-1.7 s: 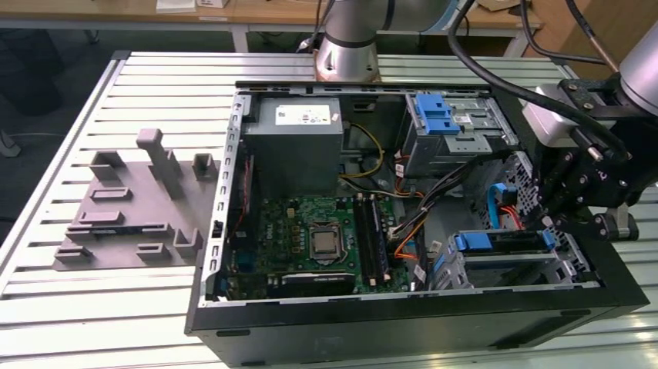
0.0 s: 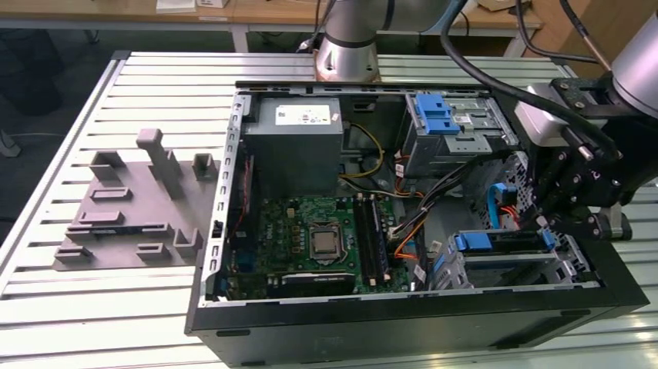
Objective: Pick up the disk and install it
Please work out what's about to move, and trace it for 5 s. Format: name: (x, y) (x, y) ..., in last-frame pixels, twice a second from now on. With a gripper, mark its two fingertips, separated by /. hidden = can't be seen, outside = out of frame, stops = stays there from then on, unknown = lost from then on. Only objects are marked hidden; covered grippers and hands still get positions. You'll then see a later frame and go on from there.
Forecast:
black robot gripper: (519, 220)/(523, 227) (524, 217)/(528, 223) (520, 212)/(524, 218) (513, 206)/(517, 213) (513, 198)/(517, 204) (510, 196)/(514, 202) (506, 195)/(510, 202) stops

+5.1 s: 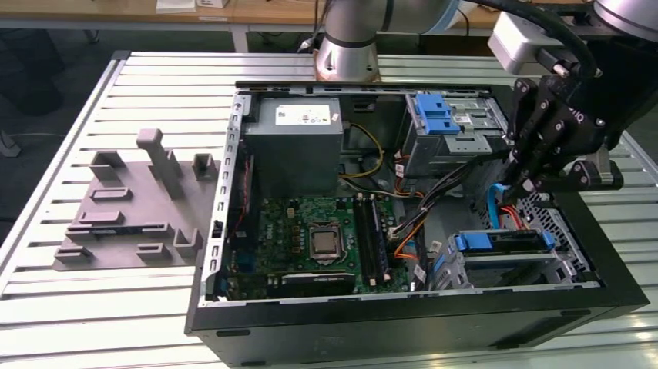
black robot gripper: (504, 196)/(508, 202) (502, 196)/(506, 202) (500, 197)/(504, 203) (498, 200)/(502, 206) (497, 202)/(501, 208) (496, 205)/(500, 211) (496, 207)/(500, 213) (496, 210)/(500, 217) (497, 214)/(501, 220) (498, 220)/(502, 226) (500, 226)/(504, 232)

